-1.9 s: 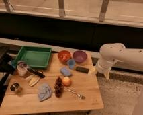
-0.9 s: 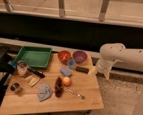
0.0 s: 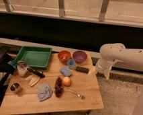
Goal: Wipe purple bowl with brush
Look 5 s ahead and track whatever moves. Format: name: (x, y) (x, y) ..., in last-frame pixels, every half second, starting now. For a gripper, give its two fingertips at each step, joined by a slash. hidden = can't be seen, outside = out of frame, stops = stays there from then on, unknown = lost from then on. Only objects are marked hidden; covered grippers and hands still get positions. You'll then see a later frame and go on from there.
robot's right gripper: (91, 75)/(107, 78) (86, 72)/(102, 73) (70, 69)/(86, 66) (52, 69)/(68, 63) (52, 69)/(67, 63) (46, 67)/(60, 60) (34, 63)/(47, 54) (27, 63)/(39, 54) (26, 66)/(38, 57) (25, 69)/(37, 60) (23, 71)/(35, 63)

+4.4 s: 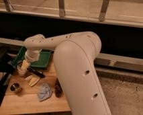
black-handled dish brush: (32, 70) (32, 70) (32, 70) (33, 70) (36, 68) (39, 67) (46, 66) (56, 68) (63, 70) (66, 70) (72, 69)
white paper cup: (22, 69) (22, 69) (22, 69) (23, 69) (25, 71) (27, 73) (29, 74) stops
robot's right gripper: (25, 68)/(37, 60) (23, 70)/(35, 62) (22, 72)/(35, 65) (27, 71)/(33, 68) (31, 66)/(32, 66) (34, 63)/(35, 62) (44, 64)/(45, 64) (54, 65)/(55, 65) (64, 66)/(65, 66) (64, 66)/(65, 66) (73, 65)/(74, 65)

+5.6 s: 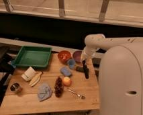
black-handled dish brush: (85, 65) (81, 64) (81, 63) (81, 63) (79, 65) (79, 64) (79, 62) (79, 63) (80, 64) (79, 62) (79, 64)
robot's right gripper: (85, 61)/(86, 62) (80, 59)/(81, 60) (80, 59)/(81, 60) (84, 58)/(84, 58) (79, 60)/(80, 60) (82, 64)/(82, 64) (82, 58)/(82, 58) (78, 59)/(78, 60) (81, 61)/(81, 61) (80, 59)/(81, 59) (77, 60)/(78, 60)

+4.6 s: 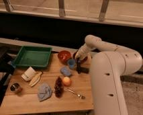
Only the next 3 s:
robot's right gripper: (79, 59)/(79, 59) (78, 60)/(78, 61) (81, 60)/(82, 60) (78, 56)/(79, 57) (78, 61)/(79, 61) (83, 59)/(84, 60) (79, 58)/(80, 58)

